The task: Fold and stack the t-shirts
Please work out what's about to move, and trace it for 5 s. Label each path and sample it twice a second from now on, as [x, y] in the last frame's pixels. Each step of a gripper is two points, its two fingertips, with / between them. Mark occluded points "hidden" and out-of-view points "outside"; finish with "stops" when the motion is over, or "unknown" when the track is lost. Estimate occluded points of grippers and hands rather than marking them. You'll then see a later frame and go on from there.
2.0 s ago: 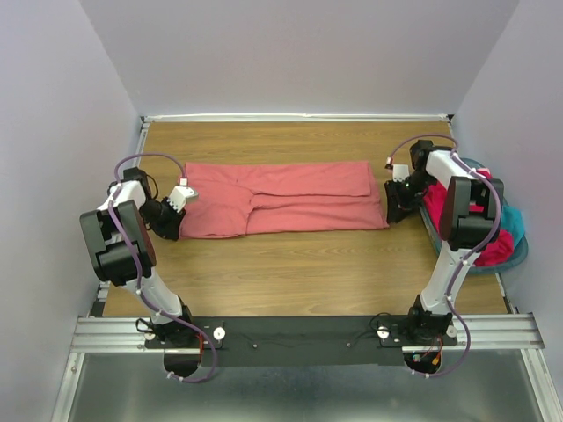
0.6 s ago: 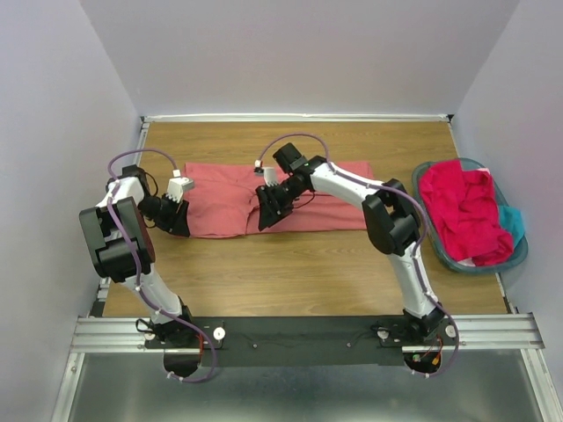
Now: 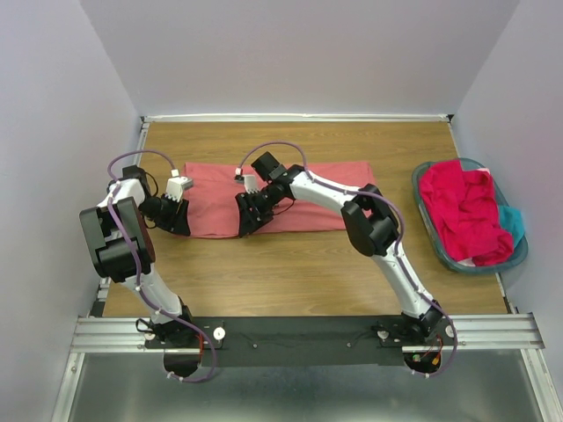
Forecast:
salmon pink t-shirt: [281, 199] [281, 199] [280, 199] [280, 199] [280, 199] [280, 199] [280, 199] [280, 199] [280, 200] [278, 208] [274, 222]
robot's left gripper: [182, 229]/[190, 233] [181, 229]/[191, 233] [184, 228]/[185, 229] [180, 193]/[180, 193] [192, 182]/[192, 182] [194, 202]/[194, 202] [190, 211]/[195, 213] [200, 203]/[202, 204] [203, 210]/[203, 210] [212, 151]/[213, 151] [225, 179]/[225, 179]
robot's right gripper: [239, 236]/[248, 234] [243, 236]/[243, 236] [243, 236]/[243, 236] [242, 214]/[242, 214] [245, 196]/[245, 196] [251, 210]/[251, 210] [252, 220]/[259, 219] [292, 181]/[297, 180] [325, 197]/[328, 195] [301, 248]/[302, 246] [313, 232]/[314, 230]

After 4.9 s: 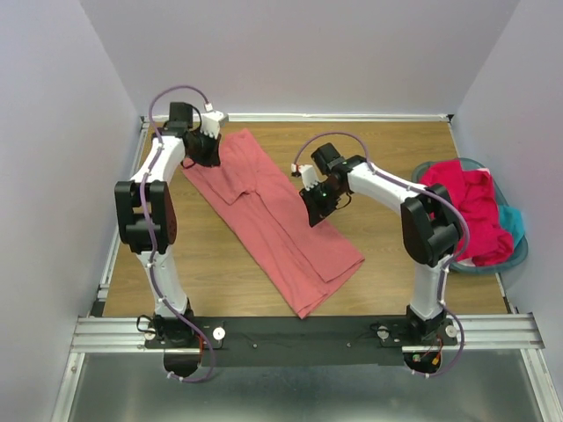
salmon pink t-shirt: [273, 222] [278, 226] [281, 218] [284, 211] [286, 204] [287, 199] stops
robot's left gripper: [220, 165]/[220, 165] [239, 182]/[239, 182] [264, 151]/[267, 152] [257, 169]/[258, 170] [261, 191]/[261, 192] [255, 176]/[261, 179] [227, 126]/[247, 150] [242, 216]/[247, 245] [260, 255]/[255, 279] [257, 263]/[247, 286] [252, 270]/[249, 277]
robot's right gripper: [311, 225]/[312, 224] [312, 250]/[313, 249] [302, 226]/[305, 224] [302, 187]/[306, 186] [302, 180]/[307, 179] [299, 170]/[310, 168] [316, 146]/[335, 130] [329, 252]/[335, 230] [329, 276]/[330, 260] [326, 277]/[325, 264] [322, 272]/[322, 268]

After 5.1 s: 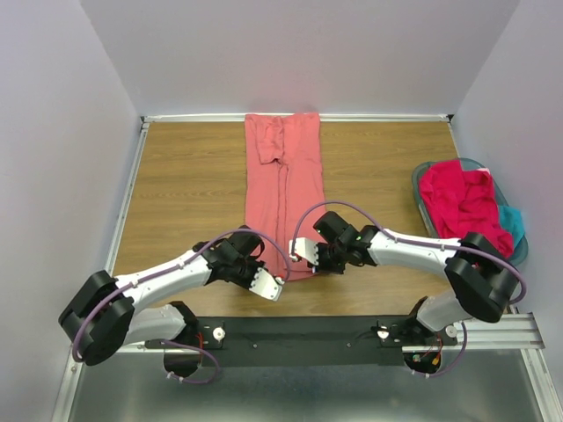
salmon pink t-shirt: [286, 198] [288, 203] [288, 187] [286, 179] [286, 174] stops
robot's left gripper: [250, 272]/[249, 274] [252, 265]/[252, 265] [246, 241]/[246, 241] [247, 198]/[247, 198] [248, 177]/[248, 177] [249, 172]/[249, 172] [247, 149]/[249, 163] [247, 158]/[251, 168] [255, 208]/[259, 212] [262, 204]/[266, 214] [277, 220]/[282, 224]
robot's right gripper: [322, 269]/[322, 269] [326, 277]/[326, 277] [322, 237]/[322, 237] [322, 203]/[322, 203] [319, 180]/[319, 180] [318, 175]/[318, 175] [317, 167]/[321, 154] [318, 171]/[324, 164] [315, 208]/[319, 206] [308, 196]/[317, 195] [292, 218]/[300, 223]

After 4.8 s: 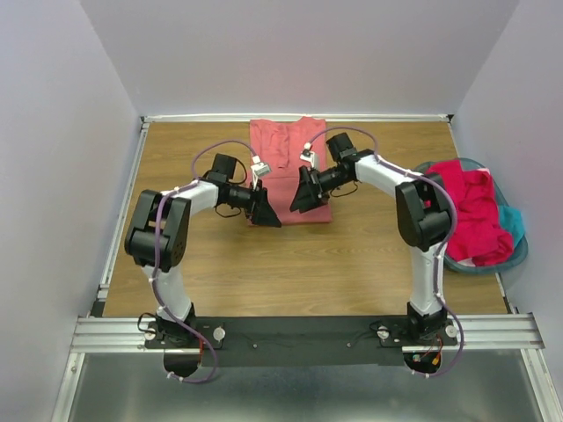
salmon pink t-shirt: [289, 172] [287, 176] [282, 183] stops
robot's left gripper: [277, 215]/[282, 224] [274, 220]/[277, 224] [264, 232]/[266, 238] [256, 228]/[262, 234] [247, 228]/[254, 229] [233, 193]/[240, 207] [244, 228]/[244, 241] [242, 231]/[241, 241] [243, 230]/[243, 230] stops
robot's right gripper: [291, 209]/[300, 211] [301, 220]/[307, 228] [307, 220]/[313, 226] [307, 220]/[315, 226] [308, 225]/[317, 230] [312, 214]/[317, 207] [316, 239]/[319, 229] [316, 238]/[318, 230] [317, 231]/[317, 231] stops

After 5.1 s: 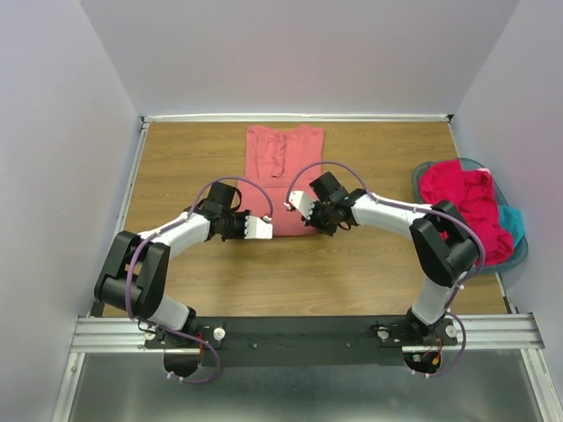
salmon pink t-shirt: [281, 182] [284, 174] [296, 217] [294, 216] [294, 233] [290, 256] [290, 256] [290, 256] [292, 255] [294, 253] [296, 251]
robot's left gripper: [244, 229]/[244, 229] [249, 211]/[249, 211] [251, 241]/[251, 241] [257, 201]/[257, 201] [257, 216]/[257, 216] [254, 228]/[254, 238] [289, 230]/[287, 241] [293, 240]/[291, 251] [293, 249]/[293, 249] [296, 238]/[296, 238] [300, 219]/[300, 219]
robot's right gripper: [320, 229]/[320, 229] [330, 215]/[330, 215] [342, 249]/[342, 249] [338, 210]/[338, 210] [329, 218]/[329, 218] [328, 246]/[331, 240] [304, 215]/[305, 215] [293, 220]/[295, 220] [291, 233]/[293, 234] [293, 239]/[294, 239] [293, 240]/[294, 241]

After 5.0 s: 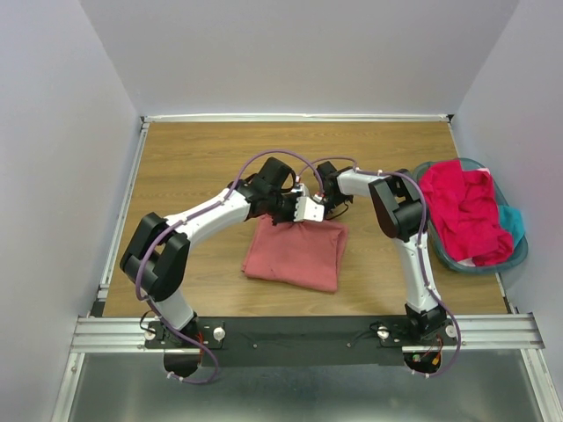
robot's left gripper: [300, 219]/[300, 219] [299, 224]/[299, 224] [303, 234]/[303, 234] [305, 222]/[305, 222] [306, 217]/[306, 217] [301, 219]/[300, 222] [301, 210]/[299, 224] [269, 194]/[269, 209] [268, 203]/[268, 216] [271, 210]/[271, 211] [271, 210]/[271, 210]
robot's right gripper: [293, 240]/[294, 241] [294, 222]/[296, 222] [300, 220]/[301, 220] [299, 231]/[300, 231] [300, 233]/[300, 233] [301, 227]/[303, 226] [318, 193]/[327, 188] [335, 214]/[341, 210] [336, 227]/[343, 221] [338, 231]/[342, 226] [341, 227]/[341, 227]

